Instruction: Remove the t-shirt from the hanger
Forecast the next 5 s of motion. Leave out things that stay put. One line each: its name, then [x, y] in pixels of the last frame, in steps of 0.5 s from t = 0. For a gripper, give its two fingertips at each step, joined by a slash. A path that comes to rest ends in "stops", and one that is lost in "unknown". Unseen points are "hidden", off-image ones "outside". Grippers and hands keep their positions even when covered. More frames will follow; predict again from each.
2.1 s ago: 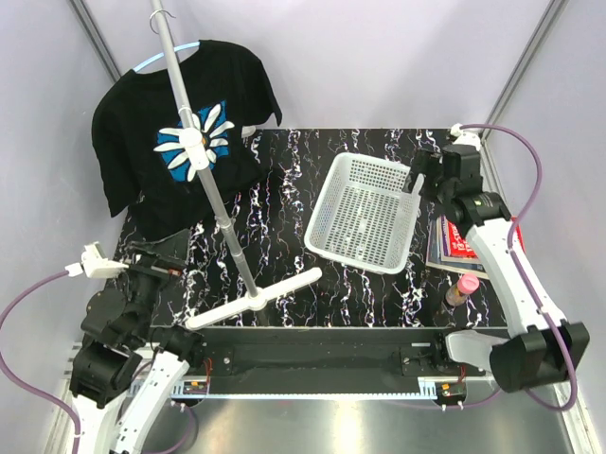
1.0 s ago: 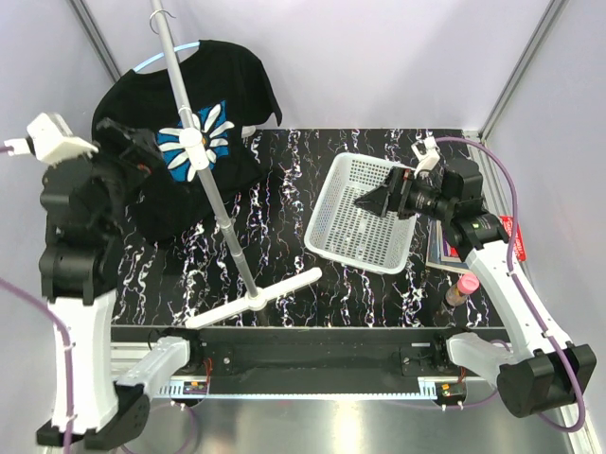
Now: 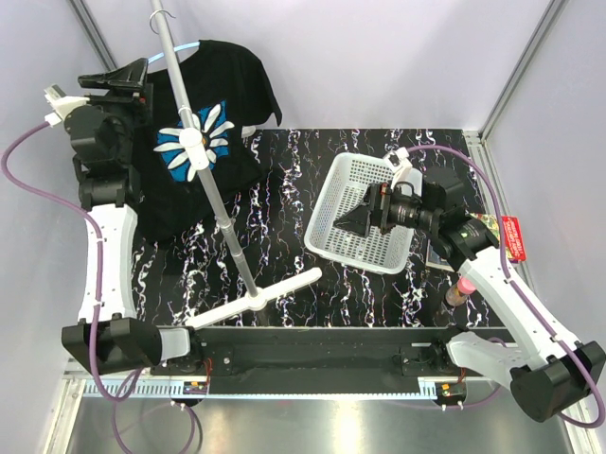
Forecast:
black t-shirt with daisy print: [183, 138] [183, 138] [183, 138] [183, 138] [179, 138] [181, 131] [172, 131] [161, 161] [166, 201] [182, 214] [198, 216]
light blue hanger: [176, 69] [176, 69] [176, 69] [177, 69] [173, 69] [174, 59] [162, 59] [151, 96] [165, 150] [189, 178] [203, 183]
left gripper: [147, 60]/[151, 87] [161, 53]/[167, 74] [153, 39]/[165, 63] [154, 38]/[162, 55] [148, 40]/[156, 54] [151, 37]/[157, 45] [137, 35]/[143, 44] [129, 74]/[134, 82] [150, 128]/[155, 136] [188, 165]/[191, 172] [195, 170]/[198, 178]
right gripper: [333, 223]/[362, 236] [337, 225]/[365, 239] [338, 226]/[366, 240] [339, 226]/[368, 241] [340, 226]/[368, 241] [340, 227]/[369, 242] [340, 227]/[369, 243] [337, 225]/[366, 239] [330, 215]/[357, 228] [311, 189]/[337, 200] [294, 196]/[313, 204]

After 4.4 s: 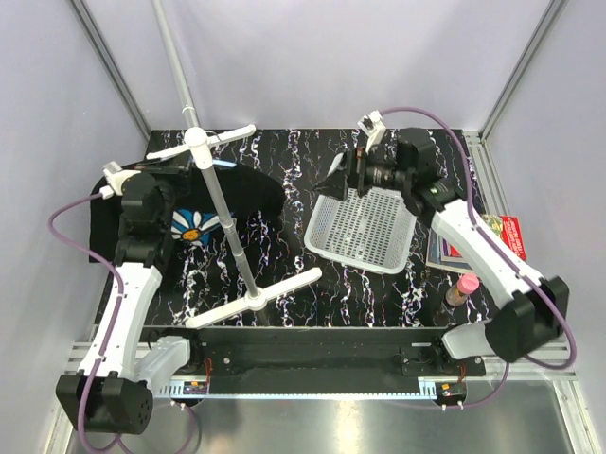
black t-shirt with daisy print: [180, 214] [196, 215] [211, 217] [217, 218] [221, 218] [222, 218] [222, 218] [222, 219] [221, 222] [220, 222] [214, 224]
light blue hanger: [187, 177] [201, 183] [215, 188] [219, 189] [223, 184] [225, 181] [224, 184] [222, 186] [219, 194] [216, 197] [198, 203]
left gripper: [187, 165]/[190, 171] [194, 170]/[197, 177] [201, 175]/[203, 182] [211, 170]/[214, 198] [220, 171]/[222, 192] [218, 165]/[222, 178] [208, 162]/[213, 171] [225, 165]/[229, 172] [233, 170]/[231, 181] [229, 173]/[226, 184] [197, 186]/[200, 194]
right gripper: [313, 188]/[340, 200] [297, 195]/[316, 204] [280, 202]/[292, 208] [270, 203]/[279, 208] [271, 196]/[279, 200] [272, 191]/[278, 195] [270, 194]/[277, 198] [267, 197]/[274, 201] [262, 205]/[270, 208] [259, 210]/[268, 213] [274, 220]/[281, 224]

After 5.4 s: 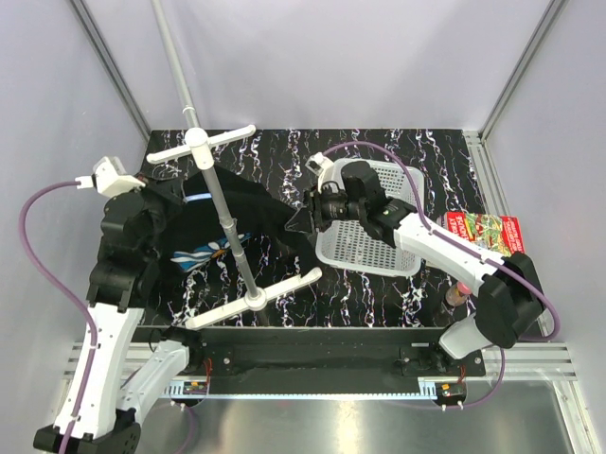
black t-shirt with daisy print: [214, 227] [213, 229] [214, 232] [215, 233] [219, 235] [221, 236] [223, 237] [225, 237] [214, 231] stops
light blue hanger: [184, 210] [171, 226] [166, 237] [168, 240] [169, 240] [171, 241] [168, 246] [164, 245] [163, 219] [153, 213] [150, 212]
left gripper: [182, 194]/[185, 201] [169, 213]/[173, 221] [152, 228]/[156, 235] [148, 235]/[153, 243] [149, 236]/[153, 244] [149, 238]/[153, 245] [144, 244]/[148, 252] [141, 243]/[145, 251] [142, 208]/[146, 215] [126, 205]/[131, 212] [120, 206]/[125, 213]
right gripper: [284, 226]/[290, 230] [290, 214]/[294, 218] [310, 209]/[313, 213] [320, 212]/[323, 216] [328, 211]/[331, 215] [334, 211]/[337, 214] [333, 211]/[336, 215] [331, 206]/[334, 210] [301, 186]/[304, 189] [291, 188]/[294, 191] [281, 185]/[283, 189]

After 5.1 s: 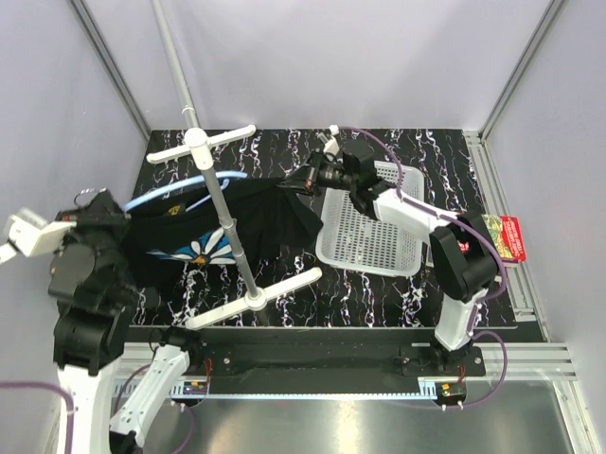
light blue hanger: [150, 211] [182, 193] [202, 187] [211, 192] [216, 203] [230, 211] [251, 211] [276, 203] [301, 186] [273, 190] [239, 194]
left gripper: [120, 205]/[125, 212] [157, 174]/[162, 181] [180, 168]/[184, 175] [191, 167]/[194, 175] [201, 180]/[199, 189] [208, 193]/[198, 207] [222, 204]/[211, 224] [236, 210]/[225, 229] [218, 216]/[208, 237] [209, 203]/[194, 234] [193, 209]/[180, 239]
right gripper: [276, 184]/[279, 187] [273, 203]/[293, 213] [295, 218]/[318, 228] [291, 225]/[315, 233] [279, 224]/[297, 229] [288, 225]/[296, 230] [308, 225]/[314, 230] [325, 220]/[330, 225] [343, 209]/[349, 214] [322, 207]/[328, 212] [297, 195]/[302, 199]

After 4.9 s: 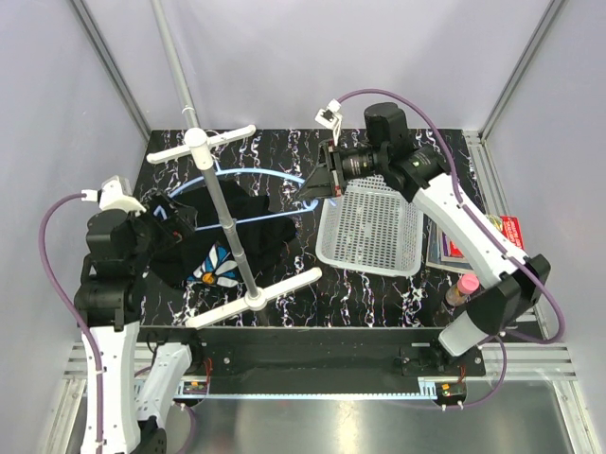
light blue hanger: [239, 193] [239, 204] [238, 209] [240, 207] [235, 205] [227, 196] [226, 198] [227, 208] [229, 208] [220, 209] [171, 193]
white and grey clothes rack: [216, 180] [216, 180] [216, 180] [219, 180] [219, 181] [220, 182] [220, 182] [221, 182] [232, 187] stops
left gripper: [196, 208]/[181, 238] [173, 220]/[173, 246] [174, 218]/[177, 244] [195, 215]/[190, 242] [188, 222]/[181, 247] [182, 219]/[177, 246] [191, 220]/[184, 248] [194, 227]/[182, 256] [190, 234]/[176, 266] [181, 230]/[174, 255] [142, 204]/[147, 216]
right gripper: [296, 195]/[302, 199] [299, 197]/[304, 201] [303, 198]/[309, 202] [308, 193]/[313, 197] [296, 177]/[302, 181] [283, 163]/[289, 167] [282, 165]/[288, 168] [283, 172]/[289, 174] [281, 163]/[287, 166] [276, 158]/[286, 162] [284, 146]/[310, 153]

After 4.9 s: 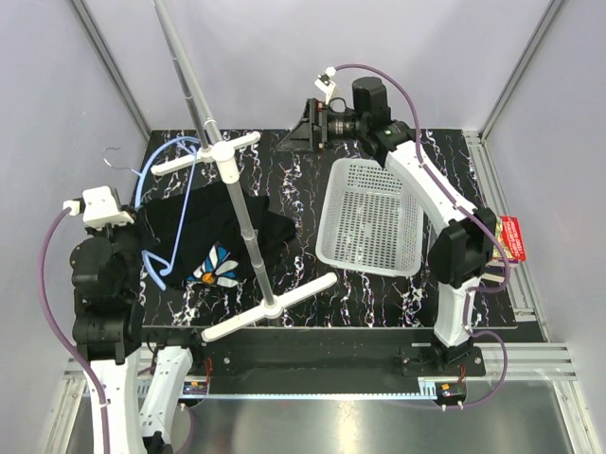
light blue hanger: [168, 201] [182, 169] [188, 121] [188, 93] [188, 73] [192, 79] [193, 83] [178, 87] [181, 82] [183, 78] [182, 74]
left gripper: [138, 213]/[144, 225] [152, 179]/[158, 188] [157, 126]/[165, 130] [157, 94]/[165, 97] [155, 74]/[163, 77] [160, 77]/[169, 80] [162, 79]/[170, 82] [125, 85]/[156, 91] [114, 172]/[158, 174] [141, 236]/[186, 244] [167, 244]/[196, 250]
right gripper: [276, 146]/[303, 151] [307, 149]/[333, 158] [317, 155]/[343, 166] [319, 156]/[345, 168] [318, 154]/[344, 166] [315, 153]/[342, 163] [312, 154]/[339, 164] [314, 154]/[341, 165] [305, 171]/[331, 182] [297, 184]/[323, 194] [296, 191]/[321, 199]

